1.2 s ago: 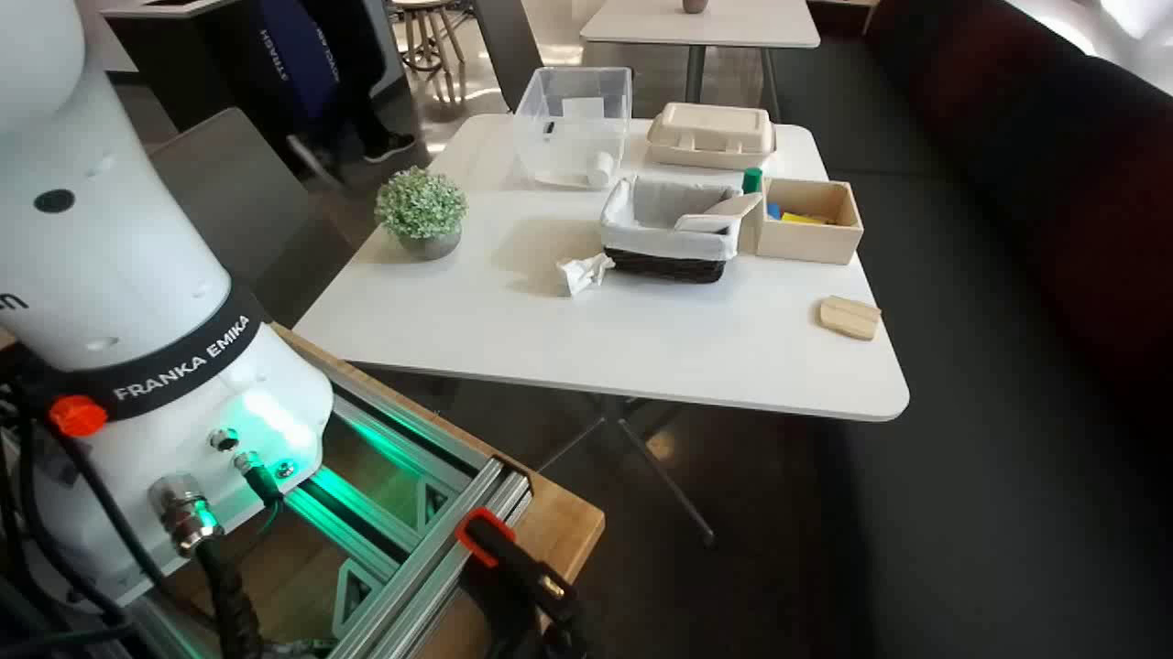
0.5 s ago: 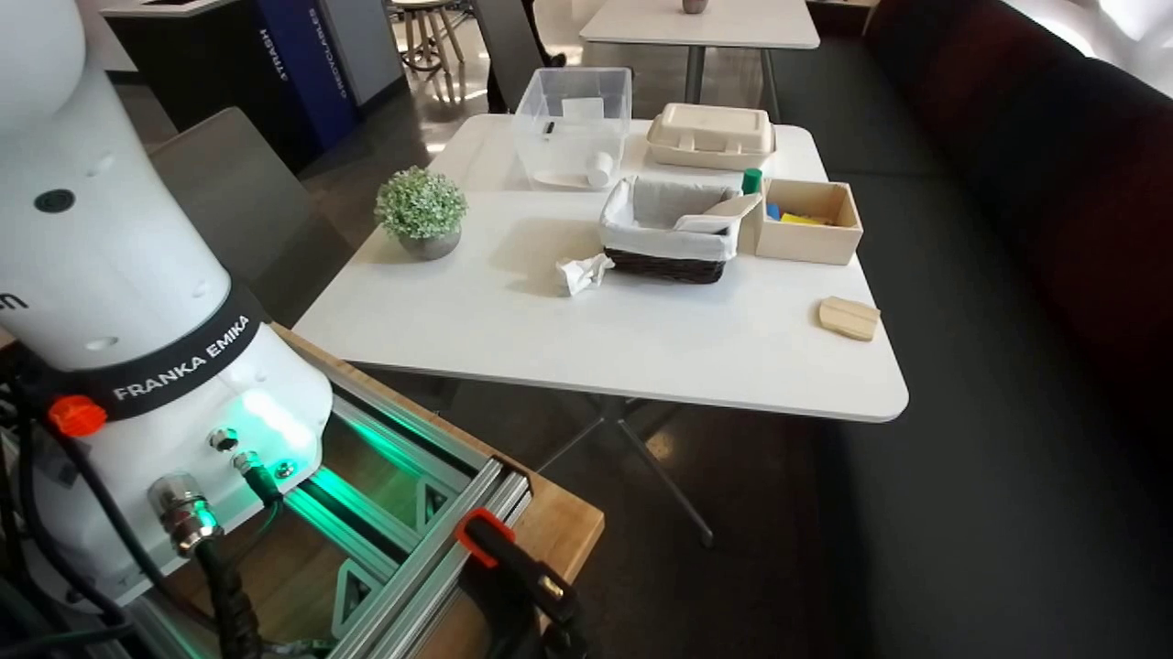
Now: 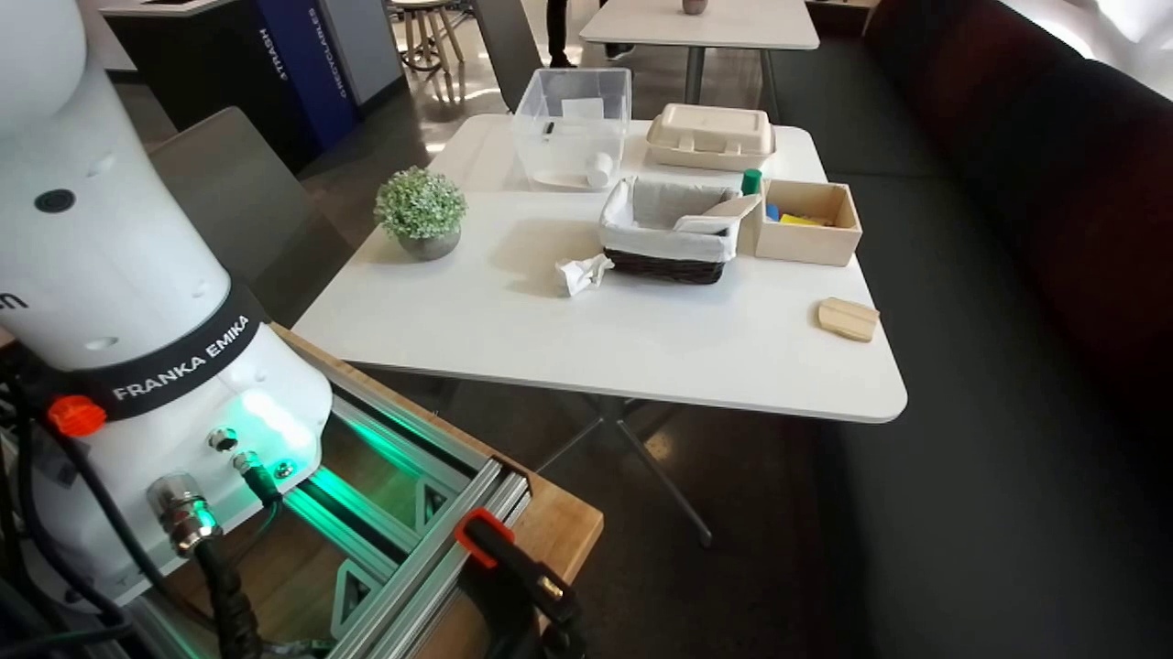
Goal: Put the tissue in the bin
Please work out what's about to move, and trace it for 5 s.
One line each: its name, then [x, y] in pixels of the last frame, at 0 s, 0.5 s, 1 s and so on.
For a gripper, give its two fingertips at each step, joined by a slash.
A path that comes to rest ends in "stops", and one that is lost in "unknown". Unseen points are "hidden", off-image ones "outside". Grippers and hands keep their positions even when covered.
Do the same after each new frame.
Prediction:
gripper: outside outside [583, 28]/outside [567, 139]/[500, 96] [571, 140]/[504, 98] [577, 184]/[520, 149] [598, 224]/[549, 193] [586, 266]/[545, 237] [574, 272]/[543, 247] [578, 272]/[549, 249] [581, 277]/[565, 265]

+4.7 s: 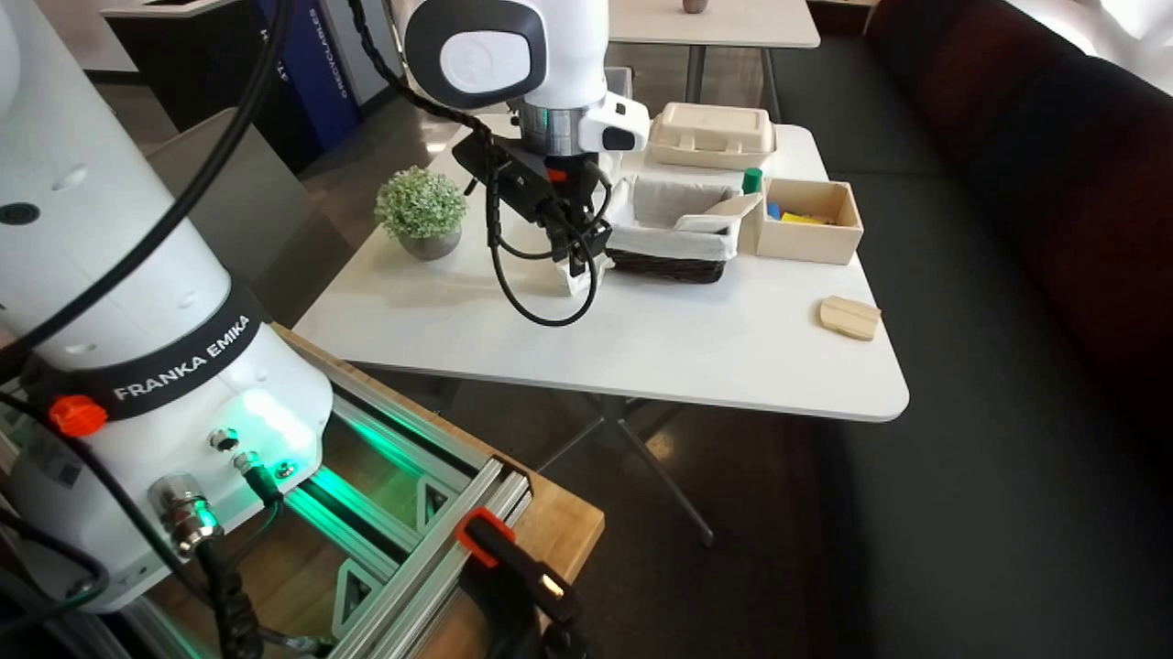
crumpled white tissue: [585, 275] [585, 276] [584, 276] [579, 274] [555, 261] [562, 196] [616, 163] [646, 175] [636, 220] stops
gripper: [577, 273]/[559, 258] [584, 280]/[565, 266] [583, 279]/[560, 261] [579, 278]/[575, 274] [542, 271]/[541, 270] [561, 195]/[561, 195] [614, 149]/[614, 149] [647, 163]/[638, 155] [605, 222]/[570, 190] [631, 211]/[575, 182] [628, 99]/[565, 75]

